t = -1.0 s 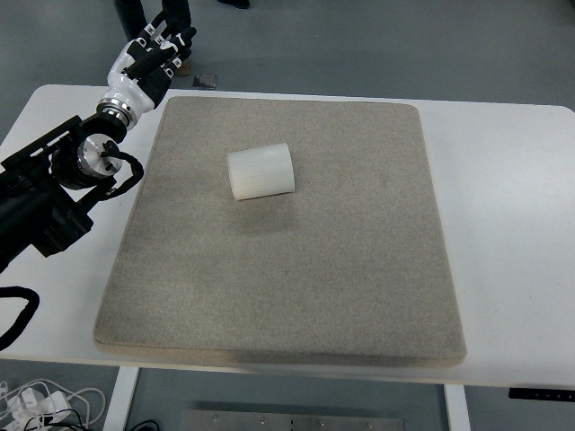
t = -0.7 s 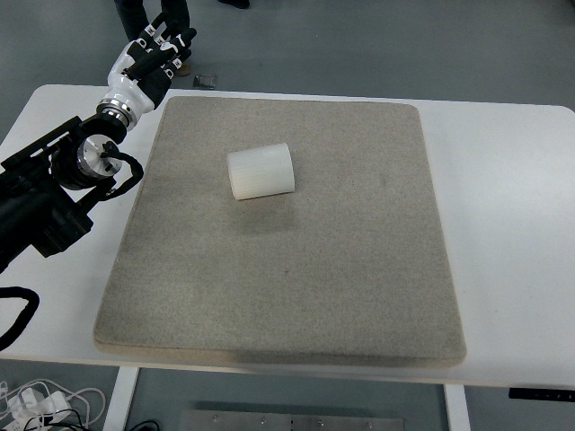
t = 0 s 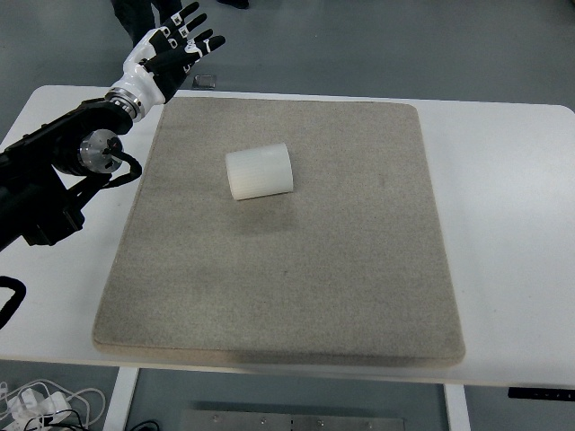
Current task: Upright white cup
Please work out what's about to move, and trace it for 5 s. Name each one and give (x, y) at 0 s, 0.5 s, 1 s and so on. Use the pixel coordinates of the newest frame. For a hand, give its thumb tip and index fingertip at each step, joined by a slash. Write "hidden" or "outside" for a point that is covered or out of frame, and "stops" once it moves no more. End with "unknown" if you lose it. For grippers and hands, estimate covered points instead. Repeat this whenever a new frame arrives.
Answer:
white cup: (261, 171) (261, 171) (261, 171) (261, 171) (261, 171) (261, 171) (259, 172) (258, 174) (270, 139) (285, 112) (275, 87)
black and white robot hand: (200, 54)/(198, 4) (261, 73)/(248, 10) (268, 118)/(277, 47) (260, 164)/(280, 101) (260, 185)/(285, 125) (260, 190)/(284, 135) (265, 191)/(288, 142) (267, 192)/(289, 146) (280, 156)/(299, 106) (291, 124)/(304, 72) (277, 98)/(281, 41)

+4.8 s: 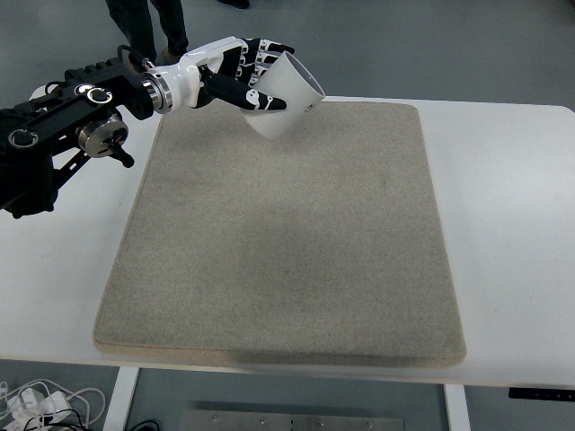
white cup: (282, 95) (264, 74) (240, 81) (235, 102) (243, 133) (251, 151) (253, 153) (243, 149) (230, 151) (226, 155) (226, 155)
black and white robot hand: (286, 106)/(294, 50) (262, 84)/(261, 25) (238, 93)/(230, 33) (235, 113)/(223, 55) (245, 145)/(235, 89) (254, 164)/(246, 110) (256, 166)/(248, 112) (252, 160)/(239, 102) (249, 156)/(231, 91) (243, 140)/(224, 71) (218, 64)/(189, 22)

